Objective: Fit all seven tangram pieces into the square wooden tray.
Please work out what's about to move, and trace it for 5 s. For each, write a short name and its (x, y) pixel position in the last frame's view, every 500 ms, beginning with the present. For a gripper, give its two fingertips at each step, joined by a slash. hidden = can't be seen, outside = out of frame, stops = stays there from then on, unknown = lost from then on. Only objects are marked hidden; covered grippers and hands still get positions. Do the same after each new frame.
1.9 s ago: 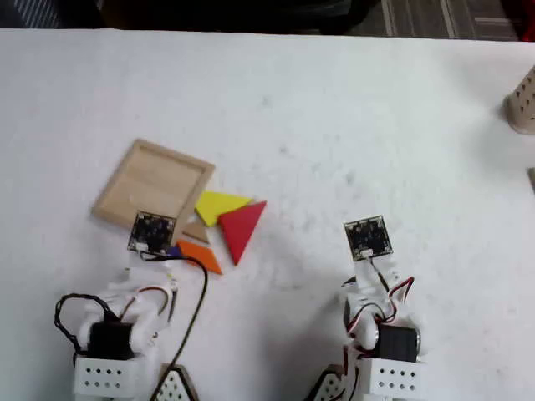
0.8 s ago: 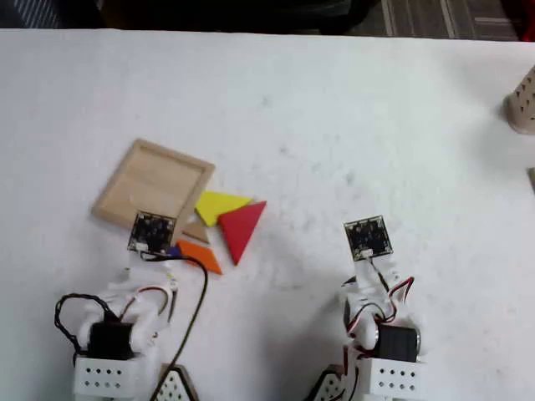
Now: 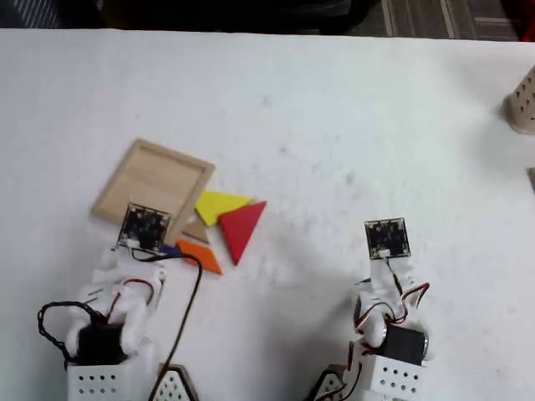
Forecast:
square wooden tray: (154, 190) (154, 190) (154, 190) (154, 190) (154, 190) (154, 189) (154, 211) (157, 206) (194, 200) (290, 199) (332, 225)
left gripper: (145, 267)/(130, 264) (155, 271)/(130, 263) (145, 242)/(107, 236) (141, 206)/(102, 199) (128, 184)/(104, 180) (126, 171)/(109, 170) (126, 186)/(114, 182) (124, 185)/(113, 182) (157, 182)/(146, 178) (253, 185)/(242, 179) (310, 205)/(285, 199)
right gripper: (380, 276)/(389, 275) (387, 277)/(395, 277) (367, 269)/(376, 267) (366, 258)/(376, 256) (364, 256)/(374, 254) (364, 256)/(374, 254) (364, 256)/(374, 254) (364, 256)/(374, 254) (364, 256)/(374, 254) (385, 254)/(395, 254) (415, 261)/(425, 262)

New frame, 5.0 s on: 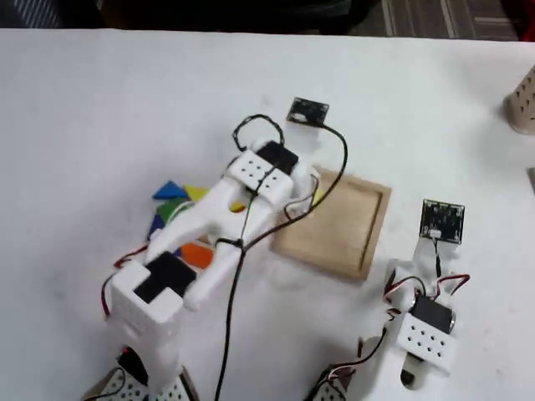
square wooden tray: (332, 225) (330, 225) (330, 226) (330, 226) (324, 222) (310, 226) stops
left gripper: (310, 205)/(285, 199) (259, 186)/(213, 185) (192, 187)/(141, 191) (145, 233)/(108, 238) (138, 244)/(104, 249) (138, 244)/(104, 249) (138, 244)/(103, 249) (106, 240)/(74, 251) (102, 235)/(72, 250) (170, 238)/(136, 242) (175, 240)/(140, 242)
right gripper: (415, 261)/(425, 262) (417, 256)/(428, 258) (399, 232)/(419, 235) (367, 228)/(395, 232) (360, 228)/(381, 231) (349, 226)/(365, 227) (350, 221)/(371, 221) (283, 217)/(307, 209) (247, 219)/(274, 208) (311, 216)/(337, 212) (311, 216)/(337, 212)

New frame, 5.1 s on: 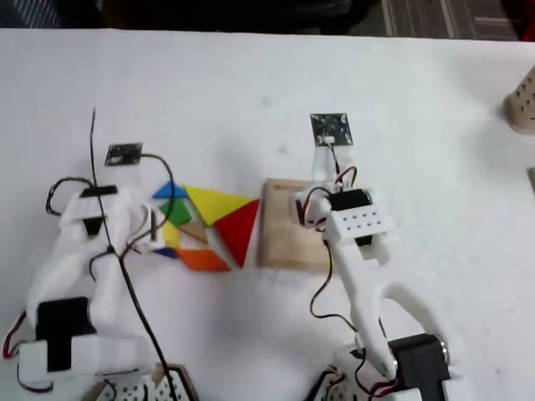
purple triangle: (159, 244) (158, 246) (152, 249) (152, 250) (151, 252) (151, 252) hidden (158, 250) stops
left gripper: (176, 241)/(140, 242) (174, 237)/(140, 243) (165, 232)/(140, 236) (168, 234)/(140, 239) (175, 241)/(133, 248) (159, 242)/(129, 253) (183, 249)/(141, 254) (176, 248)/(140, 253) (176, 242)/(141, 254) (171, 237)/(142, 255) (162, 236)/(141, 254)

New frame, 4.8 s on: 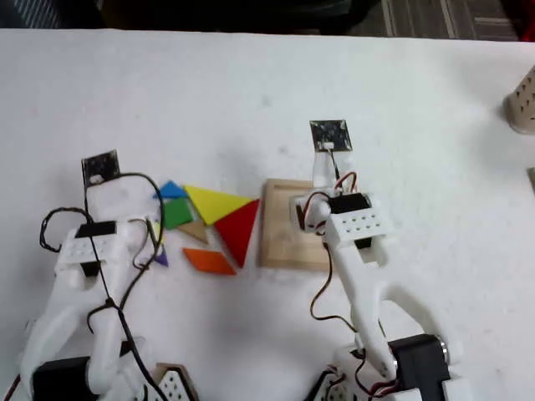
purple triangle: (155, 252) (155, 252) (168, 244) (177, 240) (179, 241) (178, 241) (176, 242) (176, 241) (172, 240) stops
green square: (176, 213) (176, 213) (184, 207) (190, 204) stops
left gripper: (162, 236)/(141, 255) (161, 236)/(141, 254) (177, 228)/(154, 245) (190, 223)/(164, 239) (199, 222)/(170, 238) (199, 223)/(169, 239) (196, 224)/(166, 240) (198, 221)/(165, 238) (198, 219)/(157, 236) (187, 227)/(153, 236) (180, 232)/(151, 235)

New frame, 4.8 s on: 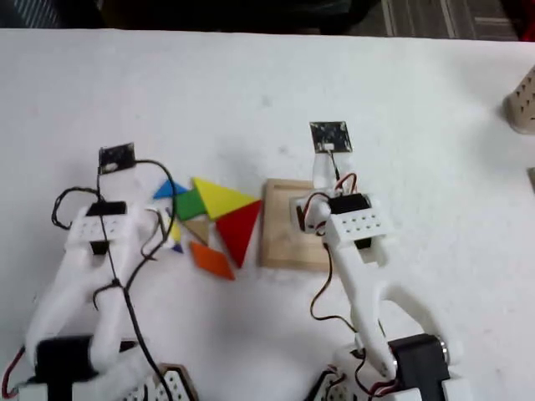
purple triangle: (171, 240) (168, 237) (165, 235) (165, 232) (166, 225) (166, 220) (166, 219) (167, 219) (169, 219) (172, 219) (176, 220)
large yellow triangle: (220, 199) (221, 198) (221, 197) (222, 197) (225, 194) (227, 193) (227, 193) (227, 193) (231, 189) stops
green square: (190, 204) (191, 202) (192, 200) (193, 199) (195, 196) (196, 194) (196, 193) (196, 192) (199, 195) stops
left gripper: (178, 234)/(150, 236) (183, 229)/(151, 234) (189, 225)/(151, 232) (187, 225)/(152, 227) (183, 223)/(153, 219) (182, 218)/(154, 215) (182, 213)/(153, 213) (182, 214)/(153, 212) (183, 215)/(155, 211) (186, 215)/(160, 211) (190, 216)/(164, 212)

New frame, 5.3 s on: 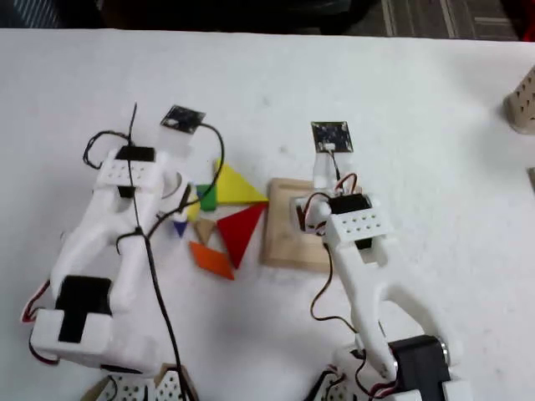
purple triangle: (179, 221) (234, 225) (288, 230) (290, 228) (290, 228) (290, 217) (289, 206) (289, 197) stops
left gripper: (193, 216)/(166, 212) (247, 222)/(221, 217) (302, 227)/(276, 222) (255, 201)/(211, 205) (171, 209)/(134, 217) (164, 205)/(132, 214) (158, 201)/(131, 211) (156, 198)/(132, 209) (173, 201)/(143, 209) (189, 205)/(155, 209) (210, 208)/(172, 209)
right gripper: (311, 221)/(337, 217) (338, 219)/(364, 220) (364, 217)/(390, 222) (361, 221)/(387, 225) (329, 232)/(354, 231) (315, 225)/(340, 222) (301, 217)/(326, 213) (292, 213)/(317, 208) (303, 219)/(328, 215) (315, 226)/(340, 222) (317, 227)/(342, 223)

